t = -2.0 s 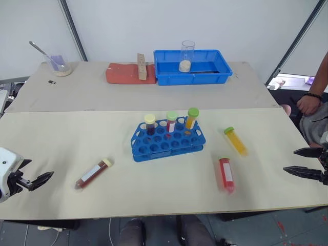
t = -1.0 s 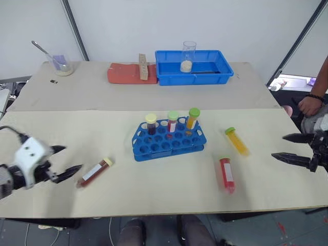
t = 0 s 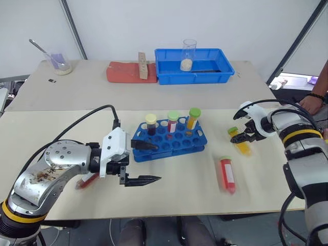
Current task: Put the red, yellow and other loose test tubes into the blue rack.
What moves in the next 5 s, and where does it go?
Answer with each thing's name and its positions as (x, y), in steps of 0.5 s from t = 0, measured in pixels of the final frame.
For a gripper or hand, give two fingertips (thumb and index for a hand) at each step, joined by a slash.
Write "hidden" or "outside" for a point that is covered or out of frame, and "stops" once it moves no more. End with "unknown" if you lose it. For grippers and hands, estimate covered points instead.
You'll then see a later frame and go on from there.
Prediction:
yellow test tube with green cap: (239, 141) (242, 141) (226, 136) (206, 128) (199, 126) (199, 126) (200, 132) (200, 134) stops
left gripper: (161, 178)/(158, 148) (163, 180)/(159, 149) (159, 174)/(155, 144) (156, 167)/(152, 139) (157, 165)/(154, 137) (160, 162)/(156, 135) (162, 162)/(156, 135) (159, 177)/(158, 146) (164, 188)/(165, 156) (167, 191)/(169, 158) (168, 191)/(170, 158)
right gripper: (230, 141)/(234, 118) (234, 141)/(242, 131) (218, 134)/(226, 127) (199, 126)/(206, 120) (192, 123)/(201, 119) (193, 123)/(203, 120) (196, 132)/(210, 127) (215, 154)/(233, 142) (219, 164)/(230, 147) (217, 165)/(224, 144) (216, 167)/(220, 144)
human hand on the left: (299, 106)/(302, 110) (298, 105)/(301, 109) (300, 106)/(303, 110) (302, 107)/(305, 112) (303, 108)/(305, 112) (301, 107)/(304, 112) (301, 107)/(304, 112) (300, 107)/(303, 111) (299, 106)/(293, 105) (295, 105)/(289, 103) (292, 104)/(290, 102)
human hand on the right: outside outside outside (316, 133)/(306, 136) (319, 134)/(307, 138) (314, 136)/(309, 142) (316, 133)/(308, 140) (314, 134)/(308, 141) outside outside outside

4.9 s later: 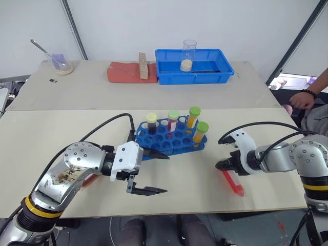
red test tube with pale green cap: (231, 177) (231, 177) (219, 170) (191, 154) (182, 143) (177, 133) (176, 133) (179, 137) stops
left gripper: (168, 191)/(170, 158) (169, 190)/(172, 158) (162, 187)/(163, 156) (145, 174)/(142, 146) (145, 170)/(140, 142) (148, 168)/(143, 141) (148, 165)/(142, 139) (145, 162)/(138, 137) (110, 164)/(102, 141) (104, 174)/(96, 154) (105, 176)/(98, 159)
right gripper: (215, 166)/(219, 143) (219, 172)/(222, 148) (209, 166)/(214, 148) (183, 153)/(191, 143) (174, 140)/(184, 134) (169, 128)/(181, 124) (168, 130)/(182, 124) (169, 141)/(186, 130) (179, 164)/(188, 139) (177, 179)/(178, 148) (174, 186)/(174, 153)
human hand on the left: (292, 104)/(291, 102) (291, 104)/(288, 102) (290, 104)/(286, 102) (292, 105)/(288, 103) (292, 105)/(288, 103) (291, 105)/(287, 103) (296, 105)/(292, 101) (310, 108)/(302, 98) (311, 107)/(303, 97) (309, 109)/(297, 99) (306, 110)/(293, 106)

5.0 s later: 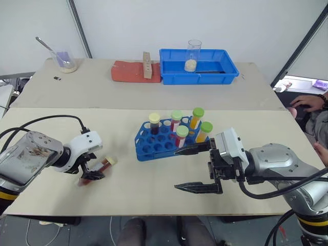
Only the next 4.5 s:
brown test tube with cream cap: (97, 171) (97, 171) (125, 139) (156, 130) (164, 131) (165, 132) (163, 133) (160, 138) (158, 141) (158, 141)
left gripper: (105, 176)/(97, 158) (105, 173)/(99, 162) (133, 142)/(127, 132) (164, 129)/(155, 122) (172, 131)/(163, 123) (173, 132)/(163, 125) (169, 133)/(156, 127) (154, 146)/(141, 133) (139, 158)/(127, 138) (129, 163)/(118, 140)
right gripper: (174, 186)/(174, 153) (174, 185)/(175, 152) (184, 182)/(188, 153) (192, 182)/(198, 153) (197, 182)/(202, 153) (198, 176)/(207, 149) (199, 161)/(211, 137) (201, 158)/(213, 134) (209, 156)/(219, 132) (222, 157)/(228, 131)
human hand on the left: (306, 110)/(293, 106) (308, 113)/(294, 111) (314, 107)/(303, 106) (307, 111)/(296, 109) (312, 111)/(302, 103) (317, 110)/(306, 101) (316, 111)/(305, 100) (314, 110)/(305, 100) (313, 109)/(304, 99) (313, 109)/(303, 97)

